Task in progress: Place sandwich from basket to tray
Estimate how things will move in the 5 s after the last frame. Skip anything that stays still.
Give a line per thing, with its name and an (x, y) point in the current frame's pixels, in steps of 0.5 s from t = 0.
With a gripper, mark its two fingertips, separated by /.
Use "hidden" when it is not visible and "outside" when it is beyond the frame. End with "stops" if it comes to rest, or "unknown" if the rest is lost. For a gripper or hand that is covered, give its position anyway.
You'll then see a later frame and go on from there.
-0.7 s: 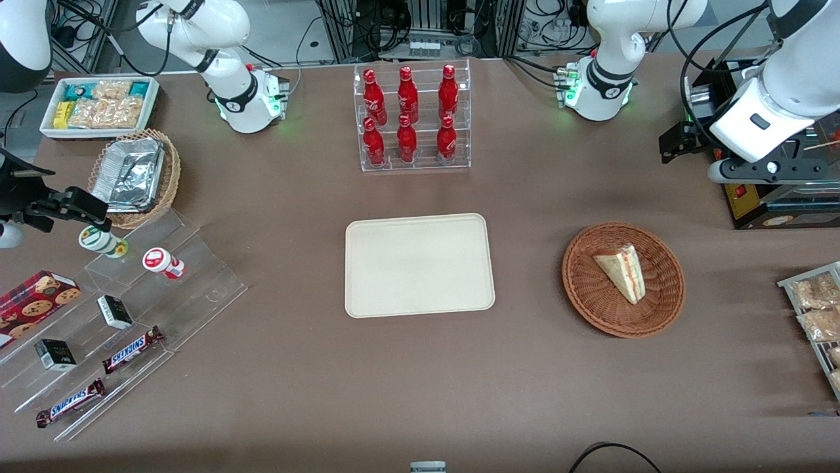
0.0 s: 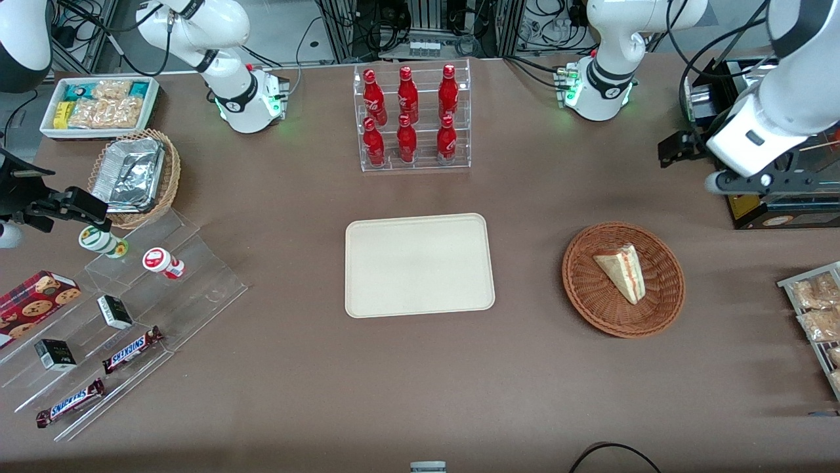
triangular sandwich: (623, 272) (623, 272) (623, 272) (623, 272) (623, 272) (623, 272) (623, 272) (623, 272) (621, 267) (575, 264) (512, 262)
gripper: (664, 163)/(717, 163) (642, 208)/(688, 207) (629, 230)/(671, 229) (627, 243)/(666, 239) (625, 260)/(657, 243) (621, 267)/(648, 246) (613, 270)/(638, 249) (613, 268)/(629, 254) (617, 257)/(625, 252) (577, 242)/(583, 241) (512, 237)/(518, 237)

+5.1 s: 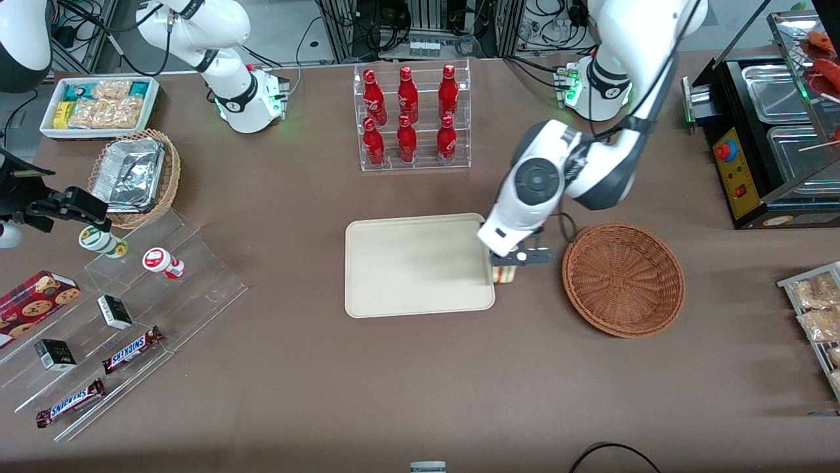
triangular sandwich: (503, 261) (475, 261) (447, 261) (420, 261) stops
gripper: (503, 237)/(509, 236) (446, 240)/(451, 239) (419, 242)/(425, 241) (415, 243)/(421, 241) (411, 245)/(426, 241) (397, 242)/(432, 232) (413, 229)/(453, 220) (469, 241)/(510, 234) (536, 234)/(581, 234) (604, 207)/(652, 211) (665, 172)/(716, 177)

